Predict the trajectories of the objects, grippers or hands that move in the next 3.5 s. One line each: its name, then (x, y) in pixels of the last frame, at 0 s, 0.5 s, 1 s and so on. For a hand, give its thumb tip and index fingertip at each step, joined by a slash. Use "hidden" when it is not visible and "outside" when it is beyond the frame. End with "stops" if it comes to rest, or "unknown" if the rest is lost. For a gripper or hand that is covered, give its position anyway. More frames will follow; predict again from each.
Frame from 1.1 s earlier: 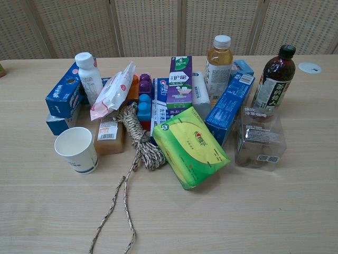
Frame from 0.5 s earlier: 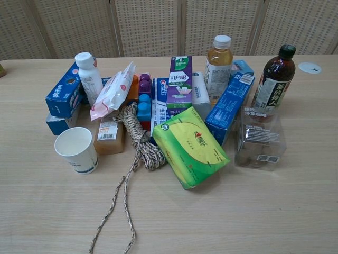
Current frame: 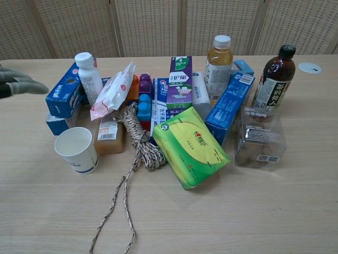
white paper cup: (77, 151) (77, 151) (77, 151) (76, 152) (74, 154) (72, 155) (69, 147) (67, 121)
five-fingered robot hand: (0, 146)/(48, 91) (46, 171)/(96, 113) (62, 178)/(109, 123) (69, 178)/(113, 126) (72, 174)/(109, 130) (73, 171)/(100, 137) (73, 162)/(89, 135) (72, 137)/(88, 105)

